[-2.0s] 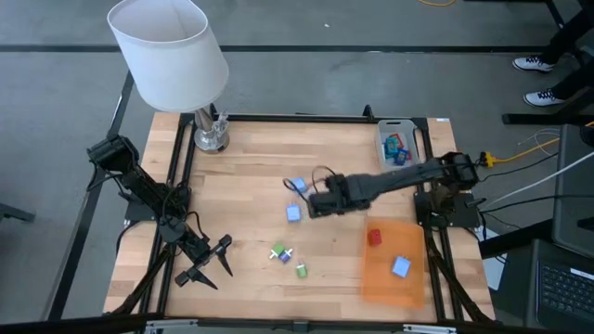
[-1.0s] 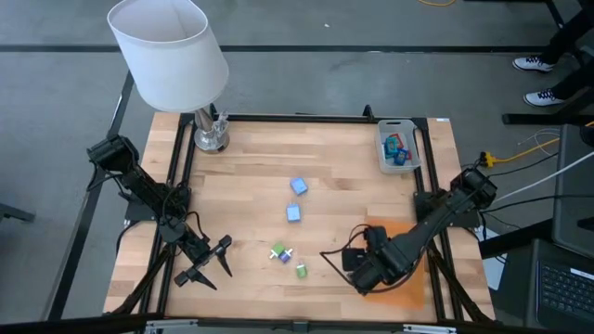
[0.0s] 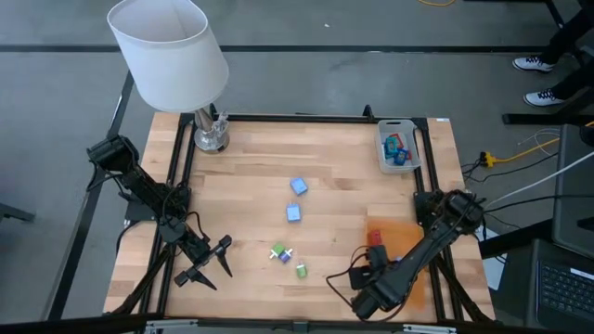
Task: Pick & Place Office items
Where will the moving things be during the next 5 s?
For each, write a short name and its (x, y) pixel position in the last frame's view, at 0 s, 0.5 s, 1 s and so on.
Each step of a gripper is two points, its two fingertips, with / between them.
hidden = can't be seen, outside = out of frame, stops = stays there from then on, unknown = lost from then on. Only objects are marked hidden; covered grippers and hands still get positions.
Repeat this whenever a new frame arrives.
robot's right gripper: (373, 270)/(387, 268) (367, 269)/(386, 267) (336, 248)/(354, 244) (285, 225)/(300, 219) (283, 214)/(300, 208) (285, 211)/(302, 207) (286, 213)/(302, 209) (291, 217)/(306, 213) (292, 217)/(305, 213) (297, 220)/(309, 216) (339, 233)/(353, 230)

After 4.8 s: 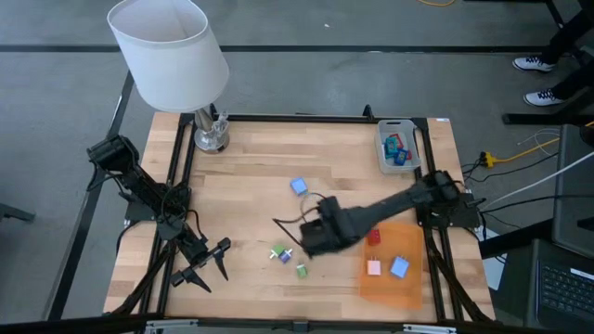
robot's right gripper: (320, 221)/(333, 218) (373, 265)/(388, 264) (389, 261)/(403, 260) (393, 260)/(408, 259) (385, 255)/(406, 255) (327, 227)/(344, 223) (293, 181)/(308, 174) (292, 187)/(307, 178) (289, 185)/(304, 176) (290, 191)/(305, 183) (292, 191)/(301, 186)

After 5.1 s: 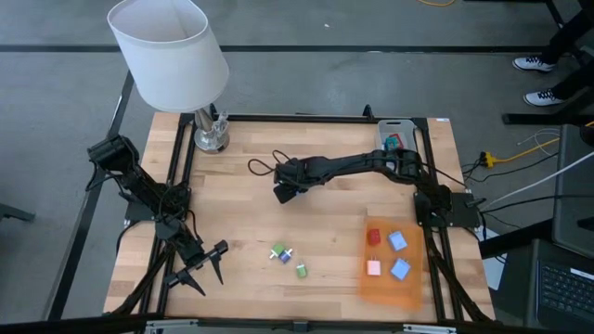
orange tray: (391, 263) (391, 263) (391, 263) (391, 263) (391, 263) (391, 263) (384, 263) (378, 263) (371, 263) stops
blue sharpener: (400, 269) (400, 269) (400, 269) (400, 269) (400, 269) (400, 269) (393, 270) (386, 270) (379, 271) stops
blue sharpener: (397, 240) (397, 240) (397, 240) (397, 240) (397, 240) (397, 240) (394, 242) (390, 243) stops
blue sharpener: (299, 186) (294, 200) hidden hidden hidden hidden hidden hidden hidden hidden hidden
robot's left gripper: (222, 285)/(206, 297) (222, 285)/(206, 297) (222, 285)/(206, 297) (221, 286)/(204, 298) (221, 286)/(204, 298) (221, 286)/(205, 297) (221, 286)/(205, 297) (228, 279)/(214, 292) (261, 245)/(257, 260) (267, 230)/(267, 244) (268, 226)/(271, 240)
robot's right gripper: (291, 191)/(301, 186) (281, 199)/(291, 192) (302, 233)/(313, 225) (326, 272)/(338, 265) (361, 298)/(375, 296) (375, 284)/(390, 282) (380, 280)/(395, 278) (369, 274)/(391, 271) (324, 254)/(343, 250) (318, 249)/(337, 241) (309, 248)/(327, 239)

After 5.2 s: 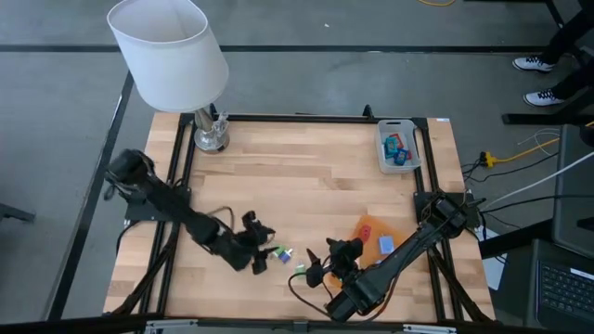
green sharpener: (278, 250) hidden hidden hidden hidden hidden hidden (307, 254) (314, 256) (324, 258) (351, 268)
robot's left gripper: (275, 232)/(279, 247) (279, 239)/(285, 252) (271, 236)/(278, 249) (269, 233)/(275, 245) (273, 232)/(276, 240) (279, 235)/(282, 243) (291, 231)/(293, 240) (313, 248)/(311, 259) (316, 255)/(313, 266) (331, 255)/(327, 265) (359, 266)/(354, 276)
robot's right gripper: (308, 248)/(326, 238) (310, 253)/(327, 241) (312, 257)/(328, 243) (311, 257)/(328, 243) (311, 257)/(327, 242) (313, 272)/(327, 251) (331, 323)/(336, 295) outside outside outside outside/(369, 332)

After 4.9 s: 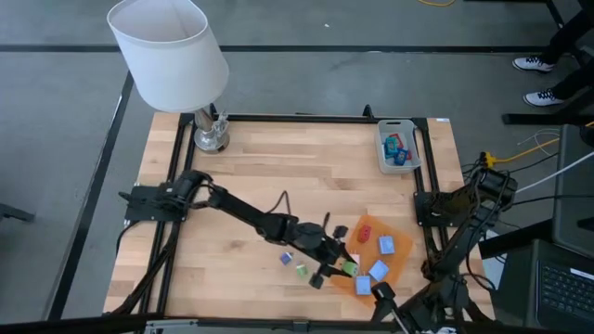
green sharpener: (350, 268) (361, 264) stops
purple sharpener: (286, 258) (286, 258) (286, 258) hidden (286, 258) (286, 258) (286, 258) (286, 257) (297, 252) (320, 252) (340, 264)
robot's left gripper: (356, 265)/(352, 275) (367, 257)/(361, 272) (354, 246)/(349, 263) (302, 245)/(302, 263) (280, 240)/(287, 254) (276, 245)/(283, 258) (285, 248)/(292, 262) (285, 248)/(289, 258) (293, 249)/(296, 256) (325, 247)/(326, 255) (347, 259)/(345, 268)

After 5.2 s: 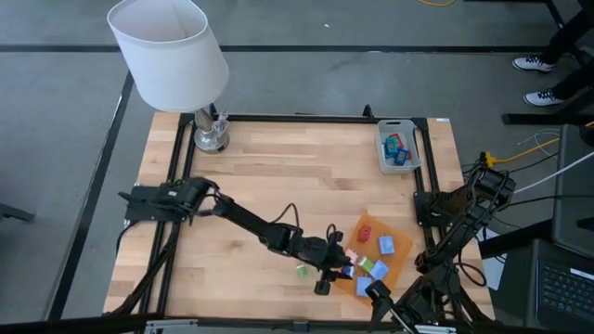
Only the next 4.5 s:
green sharpener: (302, 271) hidden hidden hidden hidden hidden hidden (336, 266) (360, 270) (365, 265)
robot's left gripper: (354, 268)/(352, 277) (362, 267)/(358, 284) (335, 279)/(325, 293) (310, 275)/(297, 283) (309, 264)/(296, 270) (305, 270)/(295, 276) (316, 270)/(310, 275) (339, 263)/(333, 270) (366, 267)/(361, 276) (368, 261)/(362, 272)

